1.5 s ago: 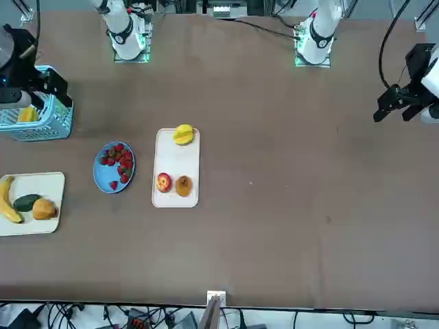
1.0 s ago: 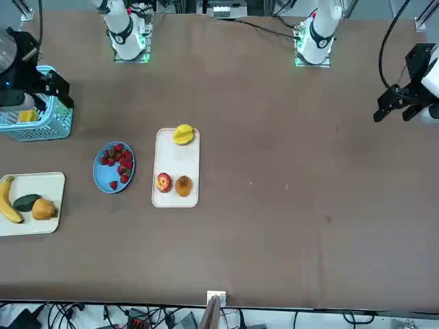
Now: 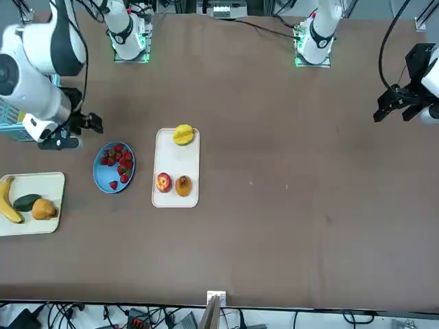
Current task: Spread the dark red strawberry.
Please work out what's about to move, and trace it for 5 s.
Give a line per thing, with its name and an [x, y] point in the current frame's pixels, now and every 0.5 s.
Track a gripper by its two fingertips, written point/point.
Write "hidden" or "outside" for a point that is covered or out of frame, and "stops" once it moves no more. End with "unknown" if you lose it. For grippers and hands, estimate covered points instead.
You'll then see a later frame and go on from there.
left gripper: [101, 132]/[80, 134] [100, 140]/[84, 142] [99, 148]/[88, 150] [105, 154]/[97, 157] [112, 157]/[106, 163] stops

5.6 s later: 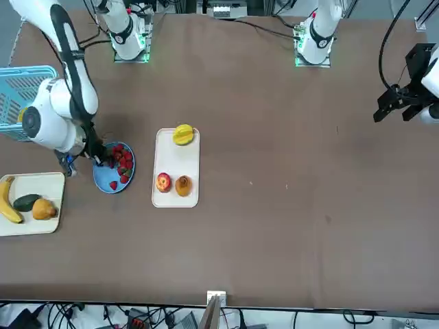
dark red strawberry: [109, 156] hidden hidden [106, 171] hidden hidden hidden hidden hidden hidden hidden
left gripper: [112, 158]/[107, 164] [108, 167]/[103, 173] [105, 175]/[98, 182] [105, 178]/[98, 185] [112, 169]/[106, 176] [118, 161]/[115, 167] [124, 155]/[121, 161] [125, 159]/[122, 163] [126, 159]/[123, 164] stops

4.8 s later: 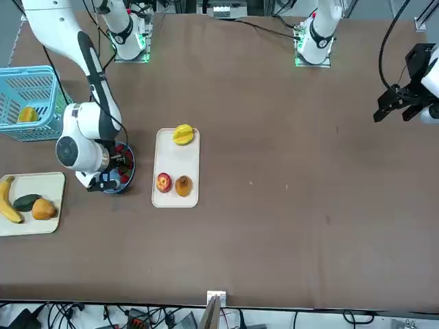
left gripper: [128, 161]/[125, 167] [128, 162]/[126, 167] [128, 162]/[126, 168] [128, 163]/[126, 168] [128, 163]/[126, 169] [129, 163]/[126, 169] [129, 163]/[126, 169] [128, 164]/[126, 169] [123, 164]/[121, 169] [116, 163]/[114, 169] [119, 165]/[116, 171]

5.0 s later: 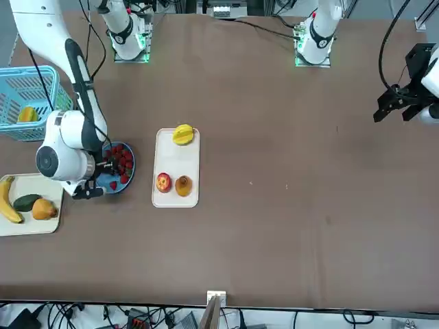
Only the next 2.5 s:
left gripper: [119, 165]/[116, 171] [112, 163]/[110, 170] [91, 147]/[89, 152] [69, 129]/[47, 132] [64, 109]/[35, 111] [64, 93]/[35, 94]

